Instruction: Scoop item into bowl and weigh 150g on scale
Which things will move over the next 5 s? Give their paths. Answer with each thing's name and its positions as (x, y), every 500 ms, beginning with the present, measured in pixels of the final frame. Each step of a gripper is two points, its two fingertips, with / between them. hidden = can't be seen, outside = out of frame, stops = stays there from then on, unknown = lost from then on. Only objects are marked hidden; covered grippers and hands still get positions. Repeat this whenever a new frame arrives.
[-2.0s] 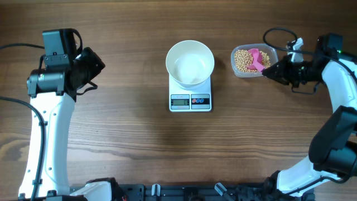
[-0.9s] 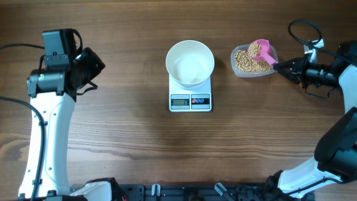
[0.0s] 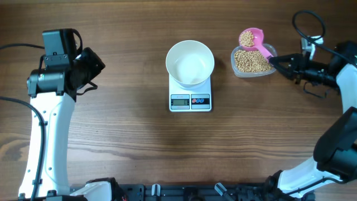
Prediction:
pink measuring scoop: (255, 43) (228, 44) (202, 51) (201, 50) (195, 59) (196, 55) (196, 50) (198, 45) (197, 44) (202, 39) (242, 35)
robot's left gripper: (94, 65)/(95, 65) (95, 65)/(95, 65) (95, 65)/(95, 65) (94, 64)/(94, 64) (94, 64)/(94, 64) (94, 64)/(94, 64) (105, 64)/(105, 64) (136, 85)/(136, 85) (146, 96)/(146, 96) (150, 96)/(150, 96) (141, 94)/(166, 98)
robot's right gripper: (269, 61)/(269, 61) (245, 59)/(245, 59) (220, 65)/(220, 65) (216, 65)/(217, 65) (209, 73)/(209, 73) (212, 70)/(212, 70) (211, 66)/(211, 66) (212, 60)/(212, 60) (209, 61)/(210, 61) (214, 58)/(214, 58) (249, 57)/(249, 57)

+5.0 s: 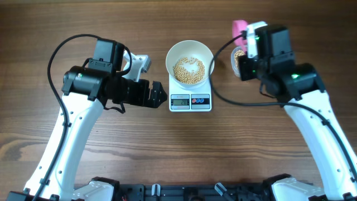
pink measuring scoop: (242, 35) (264, 41) (261, 54) (252, 56) (243, 58) (244, 59) (245, 61) (245, 61) (242, 56) (239, 52) (236, 48)
clear plastic container of soybeans: (254, 60) (254, 60) (254, 60) (247, 61) (240, 61) stops
robot's right gripper: (249, 57)/(249, 57) (267, 60)/(267, 60) (266, 70)/(266, 70) (257, 75)/(258, 75) (243, 76)/(243, 76) (249, 73)/(249, 73) (252, 73)/(252, 73) (254, 74)/(254, 74) (253, 71)/(253, 71) (251, 69)/(251, 69) (252, 65)/(252, 66)

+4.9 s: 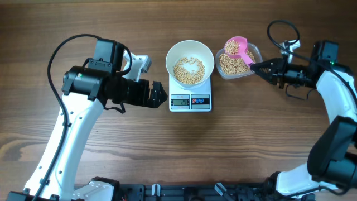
pink measuring scoop: (239, 50) (228, 42) (206, 44) (198, 52) (197, 55) (196, 56) (198, 58) (198, 56) (211, 54) (227, 53) (243, 51)
robot's right gripper: (252, 67)/(252, 67) (241, 62)/(241, 62) (221, 64)/(221, 64) (210, 72)/(210, 72) (211, 72)/(211, 72) (208, 75)/(209, 75) (212, 77)/(212, 77) (214, 74)/(214, 74) (211, 67)/(211, 67) (224, 62)/(224, 62) (253, 73)/(254, 73)

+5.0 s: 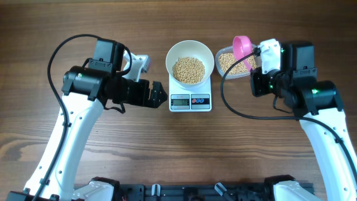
pink measuring scoop: (243, 51) (248, 45) (258, 44) (256, 43) (252, 52) (246, 54) (245, 57) (241, 59) (237, 62) (242, 63) (261, 61)
clear plastic container of soybeans: (239, 61) (239, 61) (239, 61) (239, 61) (239, 61) (239, 61) (239, 61) (238, 61) (235, 64) (240, 65) (254, 65)
robot's right gripper: (253, 73)/(254, 73) (256, 68)/(256, 68) (262, 67)/(262, 67) (263, 67)/(263, 67) (263, 69)/(263, 69) (255, 71)/(255, 71) (255, 74)/(256, 74) (247, 79)/(248, 79) (236, 82)/(237, 82) (250, 83)/(250, 83) (264, 85)/(264, 85)

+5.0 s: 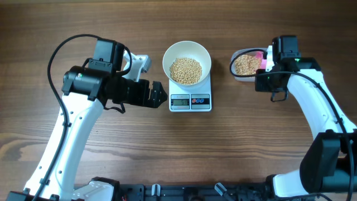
pink measuring scoop: (261, 61) (260, 61) (260, 61) (257, 60) (254, 60) (252, 59) (250, 56) (249, 49) (235, 35) (216, 38) (198, 46)
robot's right gripper: (264, 85)/(264, 85) (256, 80)/(257, 80) (259, 80)/(259, 80) (255, 78)/(256, 78) (252, 78)/(252, 78) (260, 75)/(260, 75) (256, 74)/(256, 74) (255, 71)/(255, 71) (244, 59)/(244, 59) (219, 65)/(219, 65) (208, 70)/(208, 70)

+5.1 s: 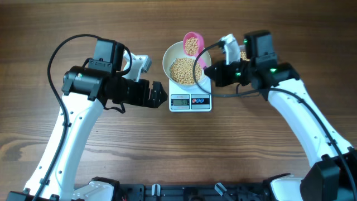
pink measuring scoop: (195, 48) (194, 54) (197, 55) (201, 53) (219, 47) (242, 40) (257, 40) (261, 50) (259, 55) (252, 54) (246, 50)
clear plastic container of soybeans: (252, 60) (252, 60) (252, 60) (252, 60) (252, 60) (252, 60) (252, 60) (252, 60) (251, 59) (246, 56) (240, 52)
robot's right gripper: (206, 72)/(206, 72) (212, 76)/(212, 76) (211, 78)/(211, 78) (219, 74)/(219, 74) (212, 72)/(213, 72) (235, 61)/(235, 61) (264, 65)/(264, 65) (268, 73)/(268, 72) (266, 77)/(266, 77) (251, 81)/(252, 81) (251, 75)/(251, 75)

